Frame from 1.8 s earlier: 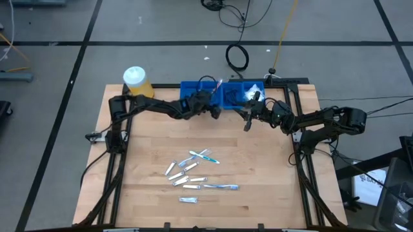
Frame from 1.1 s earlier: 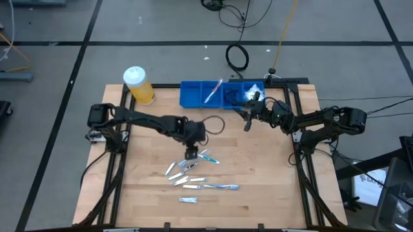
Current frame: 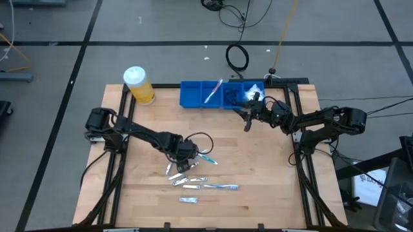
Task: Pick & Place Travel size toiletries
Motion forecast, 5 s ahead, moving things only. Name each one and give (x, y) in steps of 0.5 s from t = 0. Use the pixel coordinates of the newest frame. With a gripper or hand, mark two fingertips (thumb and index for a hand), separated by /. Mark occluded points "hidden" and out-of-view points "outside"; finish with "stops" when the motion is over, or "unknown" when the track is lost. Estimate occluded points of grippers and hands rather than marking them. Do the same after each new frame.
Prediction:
wrapped pale blue toothbrush: (195, 158) (195, 151) (195, 144) (195, 137) (206, 116) (217, 87) (216, 88) (217, 91) stops
teal and white toothbrush: (203, 157) (199, 151) (195, 145) (191, 140) (174, 139) stops
robot's left gripper: (182, 152)/(185, 160) (181, 153)/(181, 156) (183, 148)/(183, 149) (185, 136)/(186, 137) (199, 118)/(200, 119) (211, 95)/(211, 95) (211, 96)/(212, 97) (210, 96)/(215, 99) (210, 97)/(216, 101) (205, 98)/(211, 102) (209, 96)/(214, 101)

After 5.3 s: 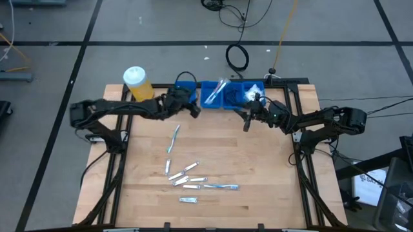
teal and white toothbrush: (174, 139) (174, 139) (174, 139) (178, 137) (188, 134) (202, 107) (208, 90) (210, 92) (213, 95) stops
robot's left gripper: (191, 93)/(197, 99) (174, 132)/(180, 138) (169, 138)/(175, 143) (173, 140)/(176, 142) (182, 140)/(182, 140) (207, 104)/(207, 104) (210, 90)/(210, 90) (210, 94)/(211, 94) (210, 94)/(214, 97) (211, 98)/(213, 103) (204, 89)/(208, 94)
robot's right gripper: (233, 108)/(235, 104) (232, 112)/(233, 108) (232, 111)/(233, 107) (232, 112)/(233, 107) (232, 112)/(233, 107) (232, 112)/(233, 107) (232, 112)/(233, 107) (232, 111)/(233, 107) (232, 112)/(233, 107) (232, 154)/(231, 145) (234, 188)/(232, 179)

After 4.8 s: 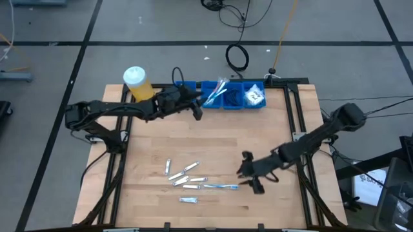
blue and white toothbrush: (221, 187) (217, 189) (216, 191) (217, 183) (219, 142) (225, 104) (216, 95) (211, 98) stops
human hand: outside outside outside outside outside outside outside (241, 231)/(239, 227) (245, 231)/(243, 223) (248, 229)/(248, 217) (254, 226)/(259, 212)
robot's left gripper: (205, 92)/(208, 97) (205, 92)/(208, 97) (205, 94)/(209, 99) (205, 99)/(208, 104) (207, 107)/(210, 112) (207, 107)/(210, 113) (205, 101)/(208, 106) stops
robot's right gripper: (239, 182)/(237, 173) (233, 190)/(231, 181) (233, 188)/(231, 182) (231, 179)/(230, 177) (235, 141)/(235, 138) (240, 103)/(239, 100) (235, 86)/(234, 84) (228, 93)/(227, 91) (223, 88)/(220, 81) (220, 83)/(223, 73) (227, 80)/(232, 71)

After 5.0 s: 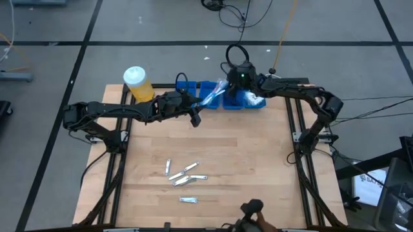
silver nail clipper: (168, 167) (168, 167) (168, 167) (168, 167) (168, 167) (168, 167) (168, 168) (173, 149) (180, 126) (182, 99) hidden
robot's left gripper: (203, 99)/(206, 104) (201, 102)/(204, 107) (195, 118)/(197, 123) (175, 142)/(178, 146) (163, 158)/(167, 161) (165, 163)/(170, 166) (164, 166)/(169, 167) (168, 156)/(169, 156) (184, 137)/(185, 138) (185, 92)/(185, 92) (188, 89)/(189, 90)
robot's right gripper: (227, 80)/(232, 71) (220, 91)/(223, 83) (218, 111)/(220, 101) (247, 102)/(254, 92) (257, 100)/(264, 90) (262, 97)/(270, 87) (261, 98)/(269, 87) (259, 99)/(266, 88) (258, 100)/(265, 89) stops

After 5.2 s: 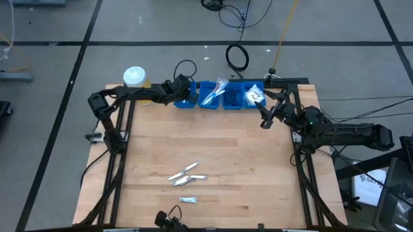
silver nail clipper: (191, 166) (191, 166) (191, 166) hidden hidden hidden hidden hidden (196, 155) (183, 117) (178, 90)
robot's left gripper: (188, 91)/(189, 92) (186, 90)/(191, 92) (182, 95)/(189, 100) (189, 146)/(193, 155) (186, 160)/(190, 170) (186, 158)/(190, 167) (187, 163)/(190, 172) (185, 162)/(187, 166) (192, 154)/(192, 155) (184, 115)/(185, 116) (178, 91)/(179, 91)

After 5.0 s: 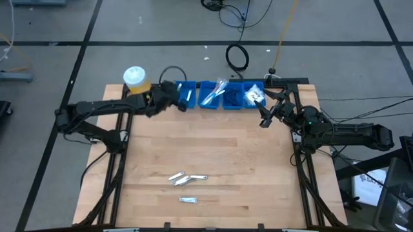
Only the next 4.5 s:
silver nail clipper: (178, 90) hidden hidden hidden hidden hidden (183, 101) stops
robot's left gripper: (178, 91)/(179, 91) (184, 94)/(185, 94) (186, 97)/(187, 98) (185, 97)/(188, 98) (186, 97)/(192, 101) (188, 127)/(190, 135) (177, 163)/(179, 172) (179, 168)/(180, 176) (172, 160)/(175, 168) (169, 164)/(174, 169)

